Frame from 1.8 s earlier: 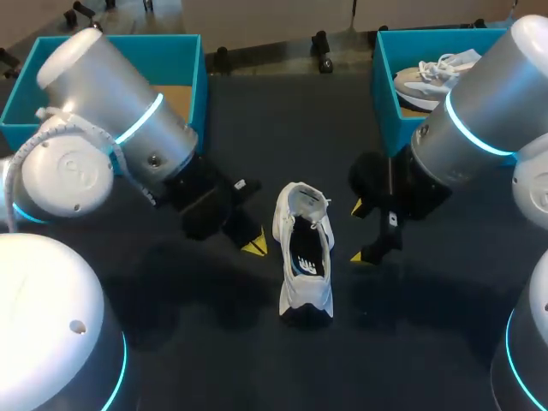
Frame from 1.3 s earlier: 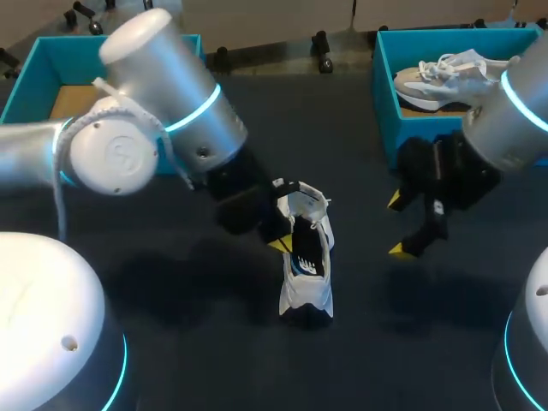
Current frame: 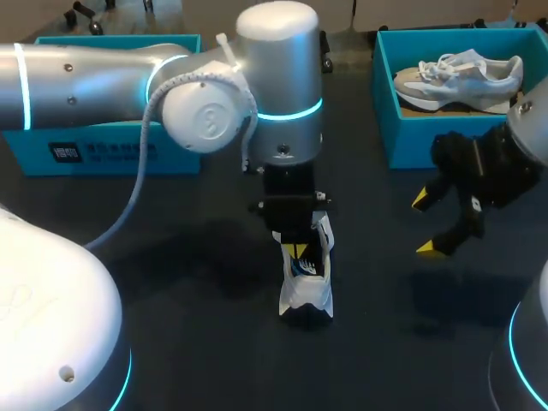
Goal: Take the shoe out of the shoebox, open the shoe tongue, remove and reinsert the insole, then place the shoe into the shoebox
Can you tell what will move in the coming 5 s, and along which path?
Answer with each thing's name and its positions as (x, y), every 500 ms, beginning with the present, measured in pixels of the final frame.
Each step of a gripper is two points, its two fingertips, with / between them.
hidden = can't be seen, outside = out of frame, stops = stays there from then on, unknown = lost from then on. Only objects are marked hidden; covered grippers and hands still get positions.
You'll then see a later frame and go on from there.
robot's left gripper: (296, 254)/(295, 254) (297, 270)/(296, 270) (304, 261)/(303, 262) (303, 274)/(302, 274) (307, 284)/(306, 284) (314, 273)/(313, 274) (311, 284)/(310, 284) (319, 272)/(318, 272) (309, 267)/(308, 267) (316, 250)/(316, 250) (306, 232)/(301, 233)

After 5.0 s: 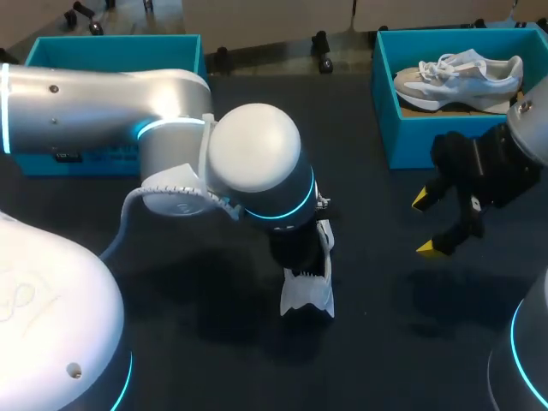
robot's left gripper: (306, 232)/(301, 233) (322, 233)/(283, 235) (326, 231)/(279, 232) (330, 213)/(283, 215) (333, 185)/(285, 191) (326, 158)/(293, 162) (312, 170)/(311, 170) (305, 185)/(288, 185) (306, 198)/(288, 198) (308, 207)/(290, 207) (305, 224)/(290, 224)

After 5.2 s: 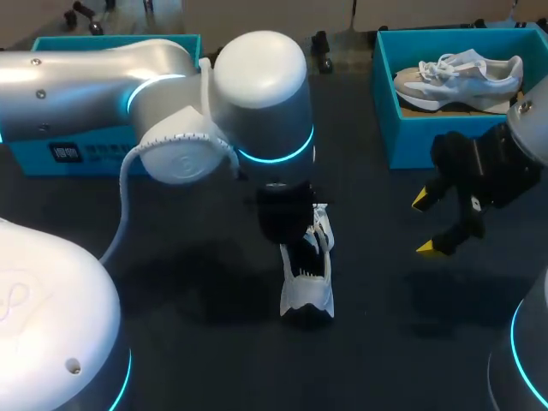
robot's left gripper: (302, 226)/(286, 226) (305, 227)/(295, 227) (309, 244)/(295, 245) (308, 239)/(294, 241) (309, 245)/(294, 248) (295, 223)/(268, 232) (292, 218)/(244, 233) (293, 209)/(251, 236) (295, 220)/(270, 259) (289, 222)/(288, 263) (285, 235)/(286, 278)

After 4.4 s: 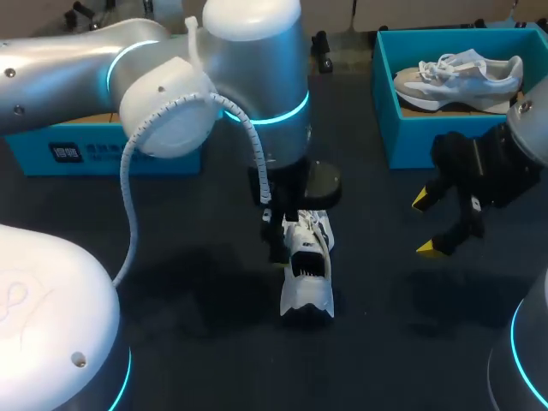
white sneaker with black logo: (305, 254) (305, 254) (305, 254) (305, 254) (305, 254) (305, 254) (302, 252) (296, 243) (293, 219) (289, 195) (279, 174)
robot's left gripper: (291, 222)/(285, 264) (285, 230)/(285, 273) (291, 261)/(291, 306) (307, 272)/(307, 318) (308, 277)/(308, 322) (310, 288)/(310, 327) (304, 306)/(304, 318) (297, 305)/(296, 314) (292, 283)/(291, 292) (287, 247)/(285, 257) (284, 239)/(282, 248)

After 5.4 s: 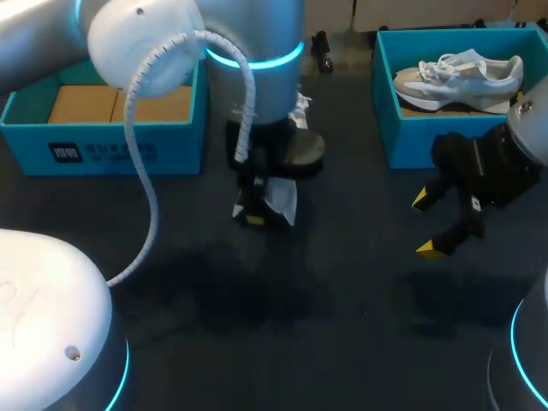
white sneaker with black logo: (269, 158) (232, 116) (185, 88) (139, 60) (97, 38) (71, 27) (53, 20) (51, 18) (55, 19) (67, 24) (74, 39)
robot's left gripper: (260, 213)/(257, 221) (222, 168)/(219, 176) (173, 128)/(170, 134) (125, 102)/(122, 108) (82, 84)/(79, 90) (53, 65)/(51, 70) (37, 60)/(35, 65) (30, 60)/(27, 65) (13, 52)/(5, 56) (0, 43)/outside outside

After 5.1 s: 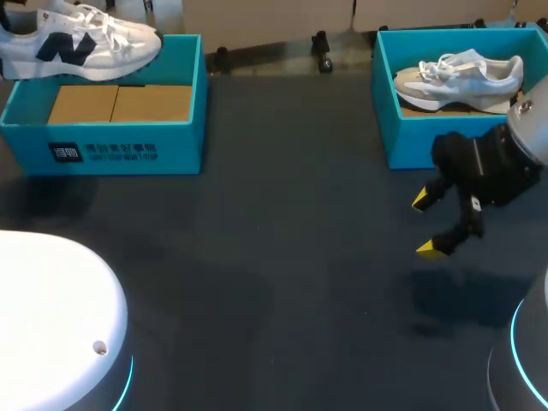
white sneaker with black logo: (75, 42) (82, 48) (90, 58) (95, 57) (103, 73) (105, 89) (105, 100) (107, 109) (111, 119) (114, 125) (116, 127)
robot's left gripper: outside (5, 50)/outside (19, 60)/(10, 58) (28, 58)/(19, 56) (37, 74)/(28, 72) (40, 92)/(32, 90) (41, 102)/(34, 101) (43, 111)/(35, 110) (48, 121)/(40, 120) (51, 128)/(43, 127) (52, 132)/(45, 130)

